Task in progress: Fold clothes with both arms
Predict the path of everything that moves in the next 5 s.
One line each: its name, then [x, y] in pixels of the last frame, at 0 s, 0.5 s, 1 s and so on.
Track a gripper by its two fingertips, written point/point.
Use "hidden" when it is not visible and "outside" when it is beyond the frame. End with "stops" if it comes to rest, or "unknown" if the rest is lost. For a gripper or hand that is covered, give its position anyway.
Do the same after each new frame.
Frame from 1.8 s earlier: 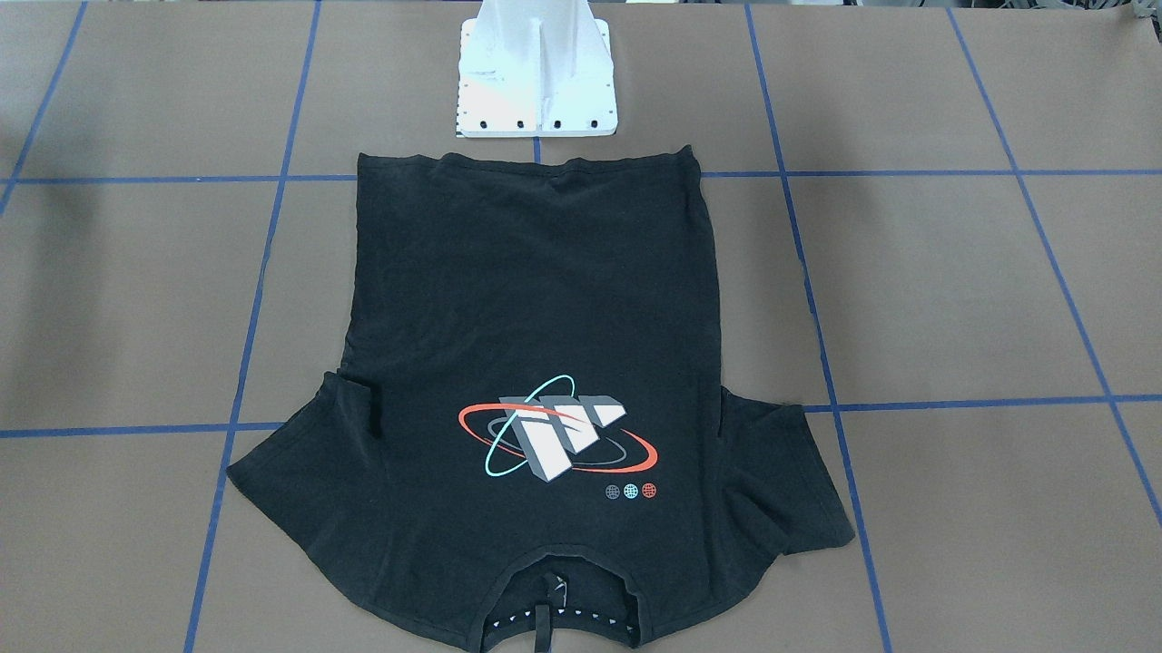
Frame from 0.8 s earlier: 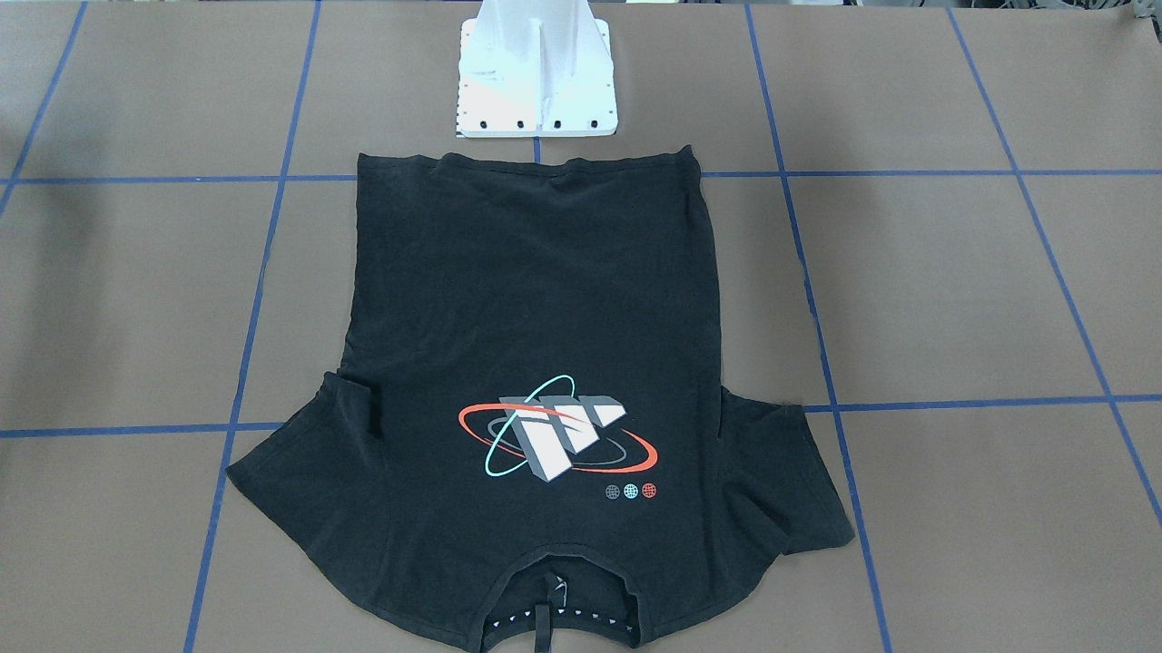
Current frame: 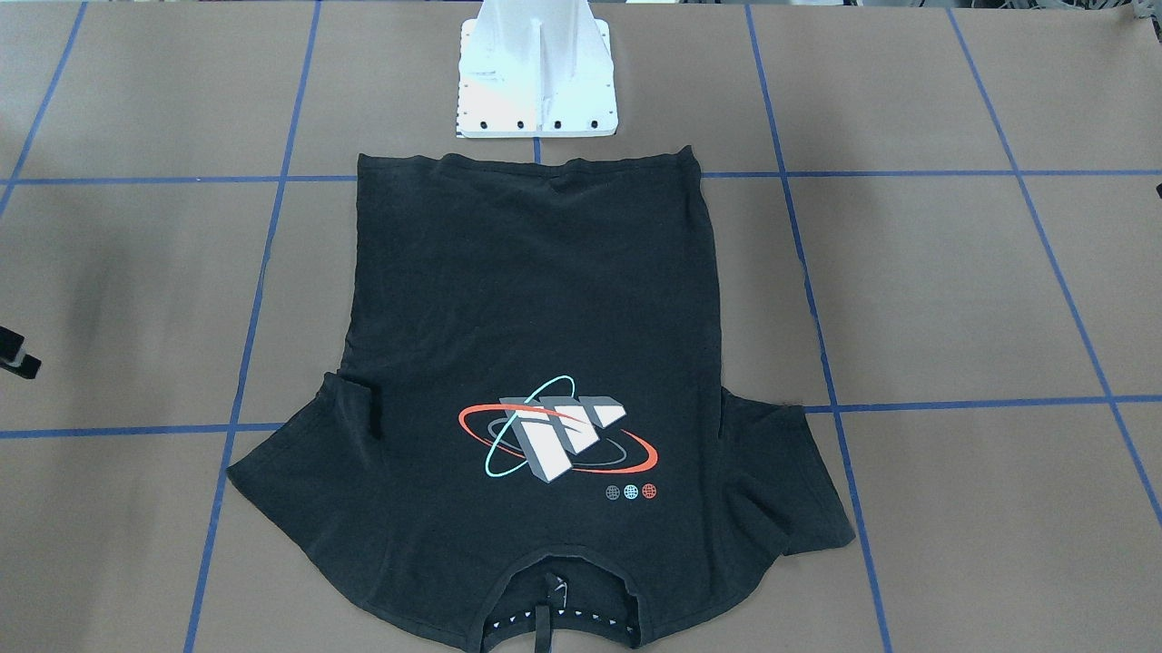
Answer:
robot's left gripper: outside/[1152, 192] outside/[1151, 192] outside/[1151, 192] outside/[1151, 192] outside/[1151, 192] outside/[1151, 192] outside/[1152, 192] outside/[1152, 191] outside/[1152, 190] outside/[1154, 198] outside/[1130, 288]
robot's right gripper: [117, 413]/[51, 415] [205, 461]/[140, 470] [253, 466]/[200, 478] [253, 470]/[218, 478] [252, 470]/[217, 478] [248, 470]/[224, 475] [245, 474]/[245, 474] [358, 457]/[358, 457] [446, 456]/[445, 456] [472, 453]/[445, 456] [468, 410]/[404, 420]

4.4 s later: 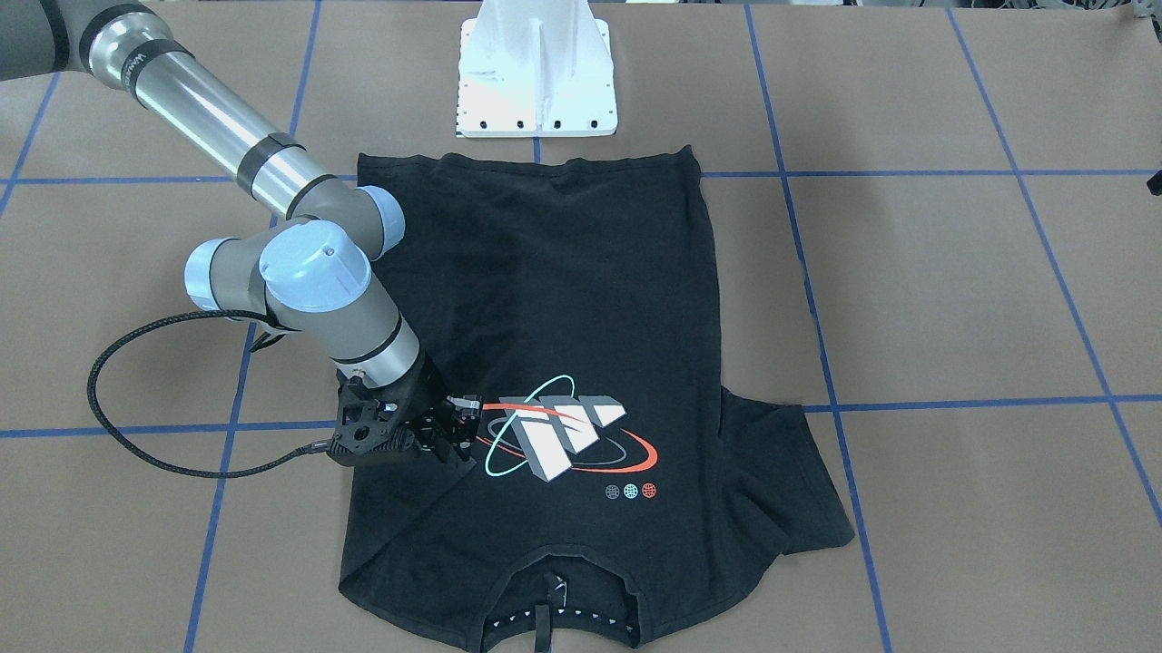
robot's left gripper: outside/[1151, 193] outside/[1148, 253] [1105, 409]/[1035, 381] [982, 490]/[918, 460] [914, 525]/[871, 509] [871, 540]/[844, 531] [867, 538]/[841, 531] [862, 538]/[836, 531] [859, 539]/[835, 533] [852, 538]/[837, 534] [842, 535]/[841, 535]
robot's right gripper: [461, 456]/[453, 456] [477, 425]/[416, 433] [431, 364]/[369, 376] [406, 327]/[346, 342] [398, 320]/[338, 335] [390, 322]/[330, 336] stops

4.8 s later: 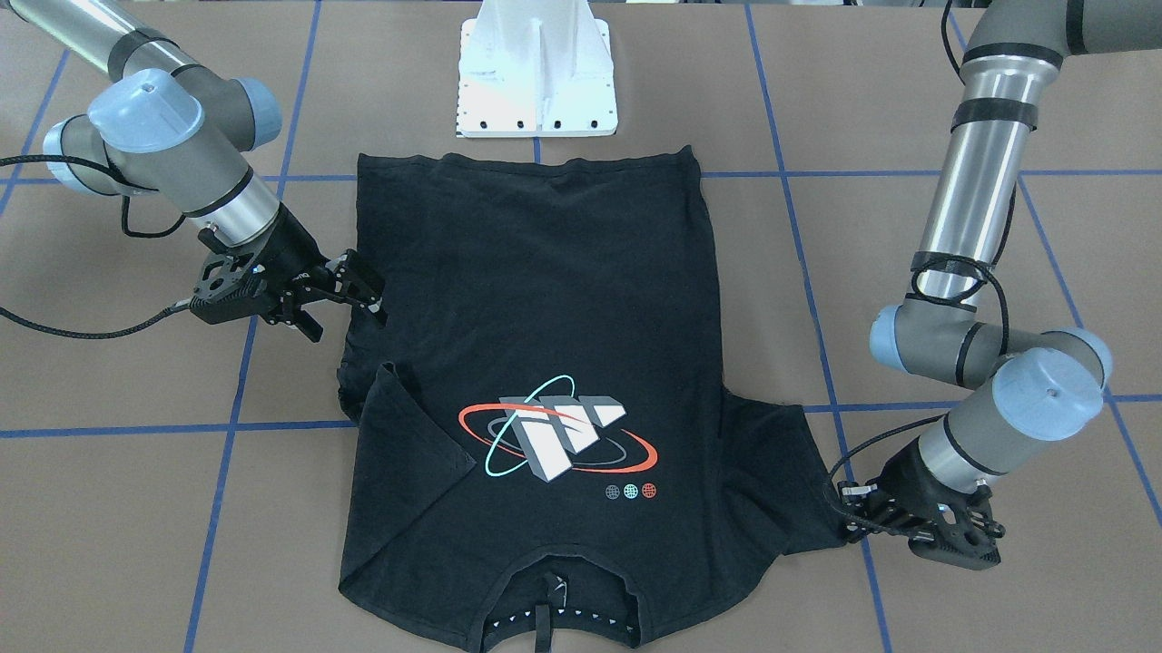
robot's left gripper: [845, 536]/[841, 535] [837, 528]/[836, 528] [811, 477]/[810, 477] [739, 454]/[738, 454] [648, 453]/[648, 453] [642, 449]/[626, 447] [681, 380]/[621, 366] [710, 334]/[654, 317] [719, 334]/[664, 319] stops
robot's right gripper: [383, 325]/[323, 338] [383, 325]/[324, 338] [387, 322]/[328, 336] [389, 321]/[330, 335] [389, 323]/[329, 337] [390, 324]/[331, 337] [408, 311]/[354, 311] [415, 227]/[366, 215] [383, 182]/[342, 167] [375, 165]/[340, 152] [380, 167]/[347, 154]

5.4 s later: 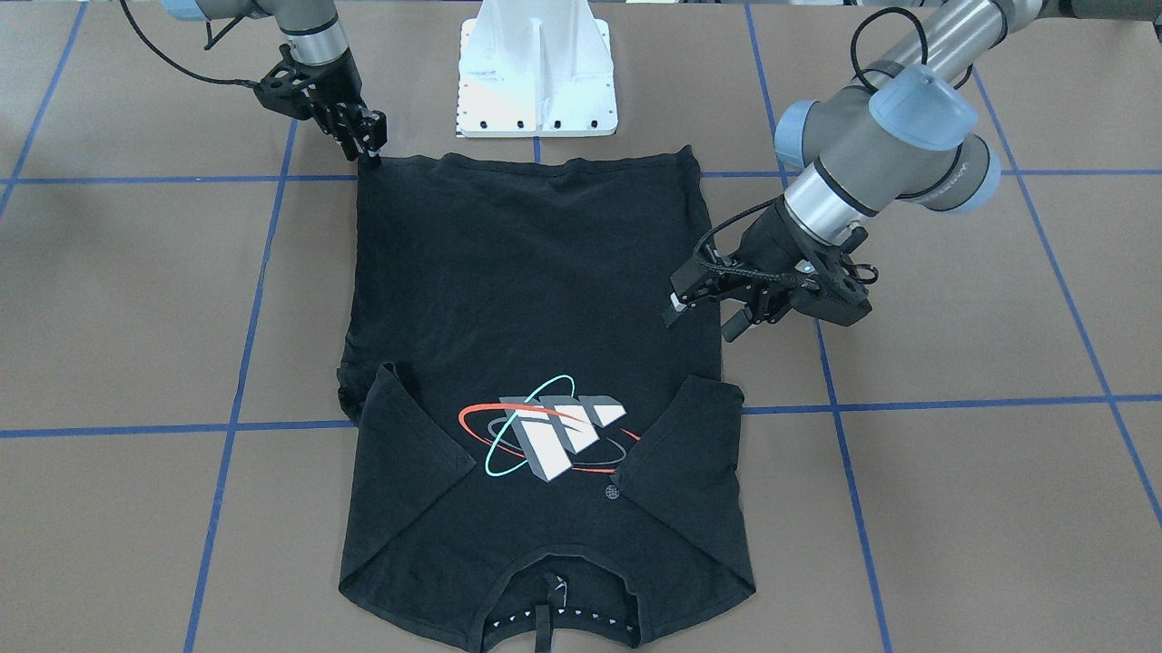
black printed T-shirt: [539, 401] [539, 401] [539, 401] [539, 401] [539, 401] [539, 401] [539, 401] [539, 401] [539, 401] [539, 387] [537, 362]
robot's left gripper: [721, 338]/[666, 324] [723, 339]/[670, 328] [716, 281]/[673, 287] [703, 178]/[669, 192] [705, 148]/[678, 163] [702, 146]/[679, 160] [696, 149]/[678, 159] [692, 150]/[675, 159] [684, 154]/[682, 156] [681, 136]/[680, 136] [678, 84]/[678, 84]
robot's right gripper: [380, 169]/[353, 159] [370, 161]/[369, 161] [370, 156]/[369, 155] [369, 156]/[368, 155] [368, 156]/[367, 156] [368, 156]/[367, 156] [368, 156]/[367, 156] [368, 156]/[367, 156] [368, 156]/[367, 156] [368, 153]/[367, 153] [358, 121]/[357, 120]

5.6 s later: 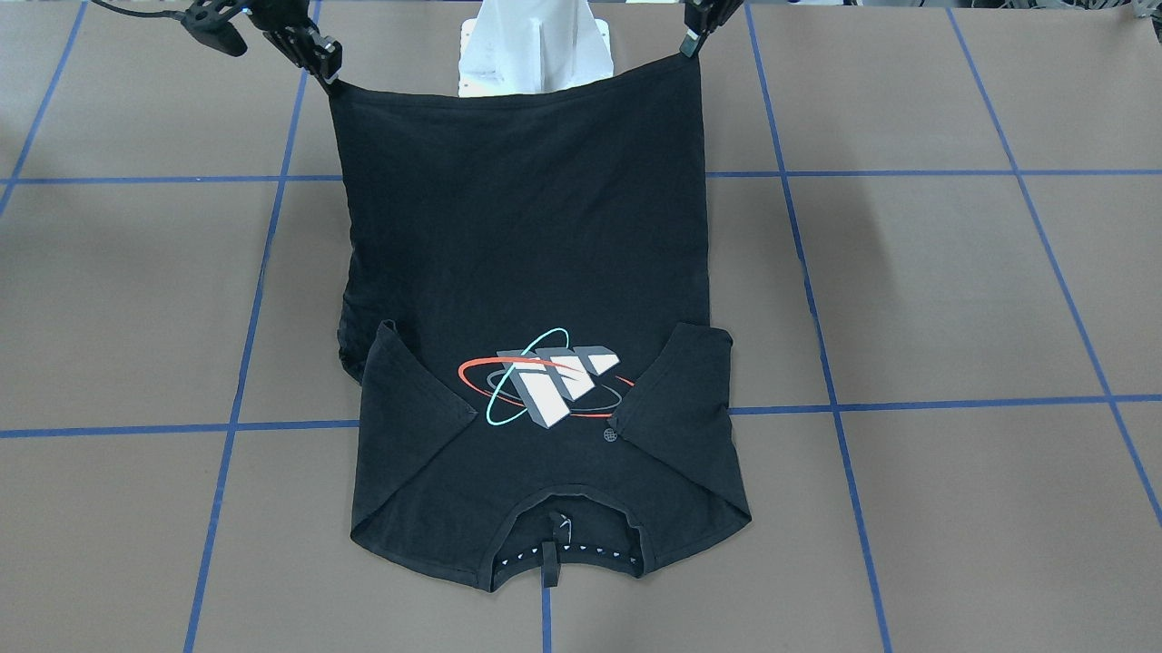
black printed T-shirt: [536, 330] [539, 359] [543, 387] [546, 408] [548, 419] [549, 428] [550, 437] stops
robot's left gripper: [685, 57]/[685, 57] [707, 103]/[707, 103] [742, 224]/[742, 224] [761, 314]/[761, 314] [782, 388]/[782, 389] [790, 454]/[790, 454] [784, 494]/[784, 495] [783, 508]/[783, 508] [786, 507]/[779, 517] [803, 505]/[785, 530] [807, 500]/[790, 523]
robot's right gripper: [340, 97]/[339, 97] [350, 163]/[349, 163] [323, 243]/[322, 242] [301, 344]/[300, 343] [301, 407]/[300, 406] [301, 444]/[300, 443] [299, 471]/[298, 470] [303, 489]/[302, 488] [329, 511]/[311, 491] [367, 469]/[329, 433] [379, 371]/[346, 340]

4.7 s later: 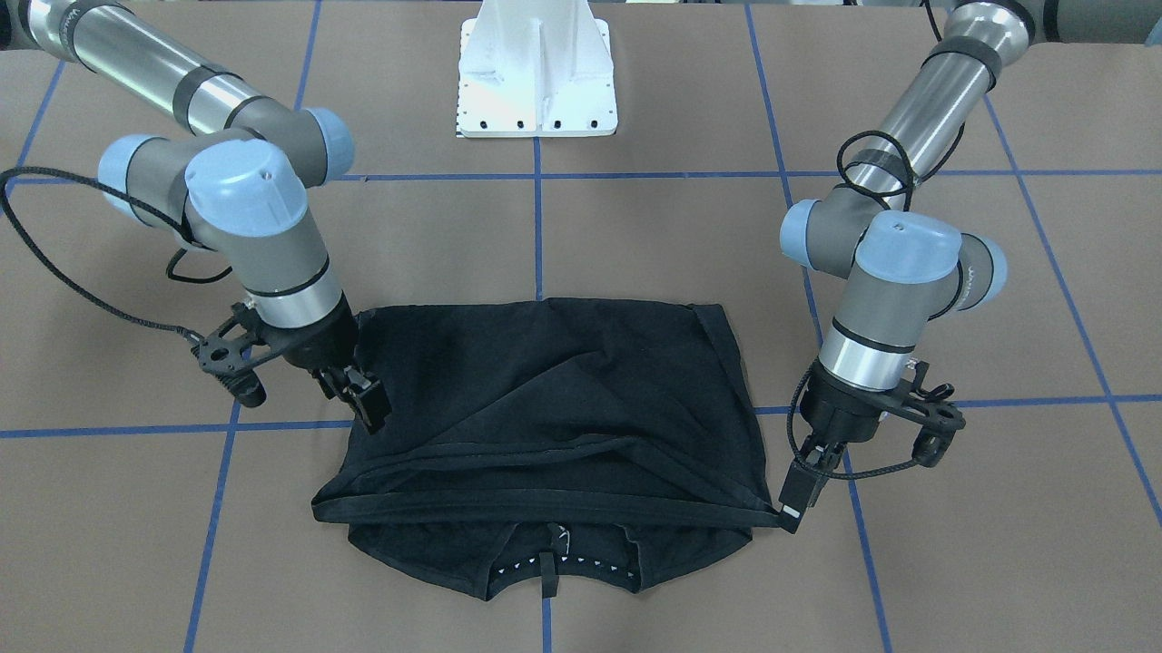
robot's left gripper: [804, 504]/[786, 528] [812, 495]/[795, 519] [816, 487]/[799, 510] [816, 486]/[799, 508] [822, 484]/[805, 507] [827, 482]/[811, 505] stops
robot's right gripper: [375, 429]/[337, 396] [380, 357]/[348, 326] [384, 327]/[356, 300] [381, 312]/[355, 289] [384, 312]/[360, 292] [379, 312]/[365, 300] [361, 290]/[361, 290] [344, 253]/[344, 253] [366, 291]/[355, 282] [380, 318]/[349, 290] [390, 341]/[361, 313]

